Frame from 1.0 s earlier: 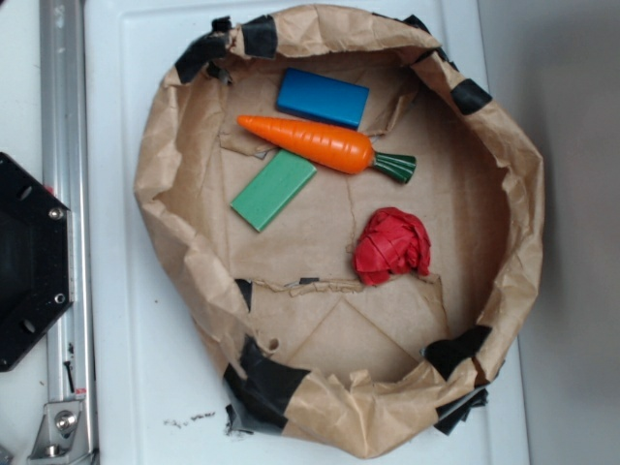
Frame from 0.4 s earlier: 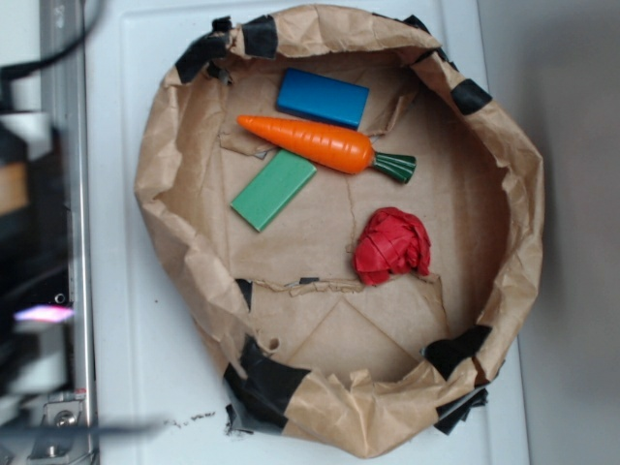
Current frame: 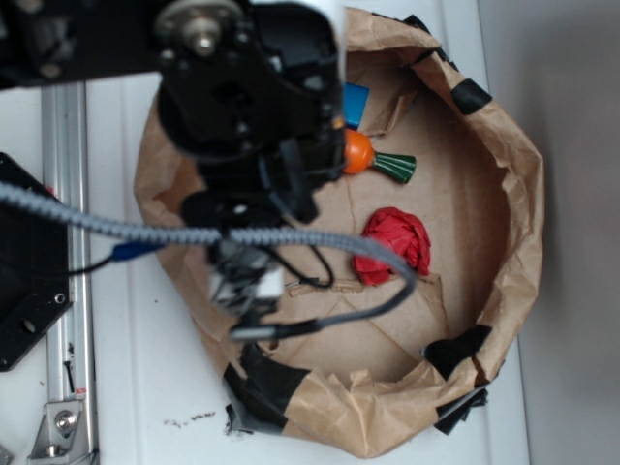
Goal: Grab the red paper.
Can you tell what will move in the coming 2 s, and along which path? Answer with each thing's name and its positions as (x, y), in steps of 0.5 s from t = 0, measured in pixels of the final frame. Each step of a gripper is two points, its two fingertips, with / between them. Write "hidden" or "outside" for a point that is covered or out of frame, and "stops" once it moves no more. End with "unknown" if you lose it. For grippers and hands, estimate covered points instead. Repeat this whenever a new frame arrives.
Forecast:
red crumpled paper: (391, 246) (391, 246) (398, 242) (415, 222) (395, 192)
robot's right gripper: (248, 141)/(254, 251) (411, 145)/(389, 246) (409, 164)/(391, 246) (409, 171)/(404, 219) (392, 130)/(394, 177)

